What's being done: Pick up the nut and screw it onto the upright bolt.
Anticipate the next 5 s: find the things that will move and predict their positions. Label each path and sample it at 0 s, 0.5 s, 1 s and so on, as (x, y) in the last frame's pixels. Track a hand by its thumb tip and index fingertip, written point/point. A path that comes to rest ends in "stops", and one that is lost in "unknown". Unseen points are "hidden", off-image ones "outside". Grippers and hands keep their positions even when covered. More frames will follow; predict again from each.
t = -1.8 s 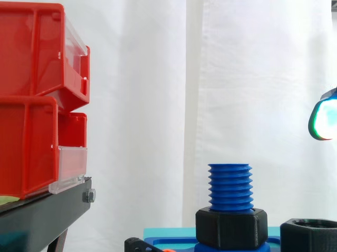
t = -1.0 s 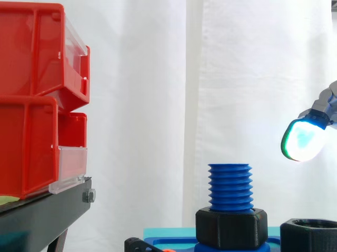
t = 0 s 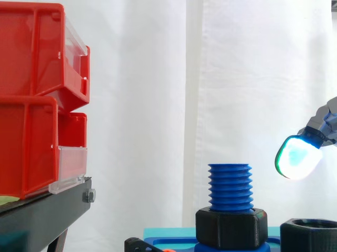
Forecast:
black hex nut: (316, 239) (316, 239) (316, 239) (316, 239) (316, 239) (316, 239) (316, 239) (316, 239) (306, 219) (296, 190) (286, 142)
robot hand with glowing fingertips: (336, 157)/(291, 173) (336, 160)/(289, 175) (336, 163)/(287, 177) (336, 195)/(286, 207) (336, 202)/(284, 212) (336, 207)/(283, 216) (336, 214)/(283, 224) (336, 222)/(285, 232) (327, 206)/(282, 219) (316, 178)/(275, 198) (309, 123)/(260, 159)

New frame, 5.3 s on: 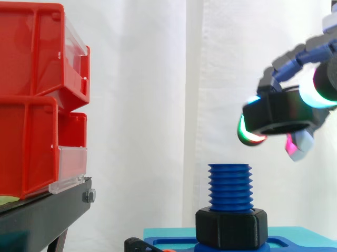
black hex nut: (281, 113) (250, 91) (234, 125) (228, 138) (227, 148) (226, 150) (227, 155) (227, 158) (226, 160) stops
robot hand with glowing fingertips: (304, 90)/(252, 135) (276, 69)/(222, 114) (260, 111)/(206, 139) (253, 127)/(201, 150) (252, 138)/(201, 159) (251, 140)/(201, 163) (253, 144)/(200, 164) (253, 149)/(199, 169) (253, 157)/(198, 176) (254, 161)/(197, 180) (257, 157)/(194, 178)

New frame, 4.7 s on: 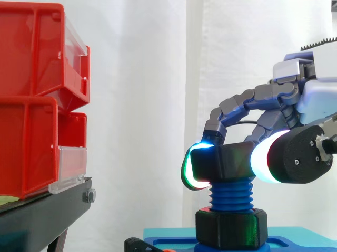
robot hand with glowing fingertips: (254, 161)/(197, 181) (258, 154)/(192, 176) (254, 121)/(180, 159) (253, 118)/(184, 161) (252, 115)/(188, 162) (253, 117)/(194, 168) (271, 119)/(237, 170) (282, 114)/(262, 166) (270, 75)/(221, 137) (255, 40)/(182, 117) (262, 62)/(189, 146)

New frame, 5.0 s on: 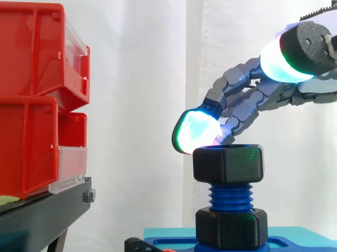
robot hand with glowing fingertips: (263, 63)/(190, 148) (258, 45)/(180, 133) (260, 61)/(179, 144) (262, 78)/(178, 156) (263, 90)/(196, 165) (269, 96)/(240, 165) (270, 67)/(255, 139) (250, 36)/(186, 110) (246, 54)/(162, 129) (249, 65)/(164, 143) (248, 74)/(167, 153)

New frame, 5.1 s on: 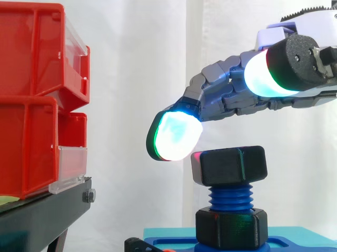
black hex nut: (229, 166) (231, 167) (234, 171) (233, 174) (231, 175) (230, 175) (230, 175) (230, 175) stops
robot hand with glowing fingertips: (247, 75)/(167, 155) (252, 87)/(171, 161) (252, 90)/(184, 167) (248, 83)/(206, 162) (248, 80)/(234, 154) (245, 61)/(224, 133) (239, 36)/(174, 110) (244, 67)/(169, 134) (252, 83)/(185, 152) (260, 99)/(201, 169) (262, 102)/(218, 174)

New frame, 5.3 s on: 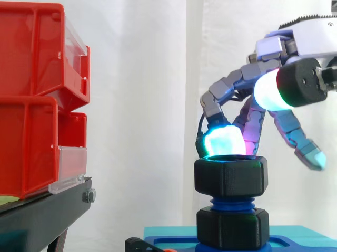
robot hand with glowing fingertips: (257, 91)/(230, 165) (252, 66)/(232, 143) (246, 51)/(182, 124) (249, 65)/(172, 134) (259, 98)/(175, 158) (266, 115)/(195, 175) (265, 117)/(217, 177) (260, 110)/(238, 168) (257, 89)/(217, 149) (256, 69)/(186, 132) (255, 87)/(167, 136)

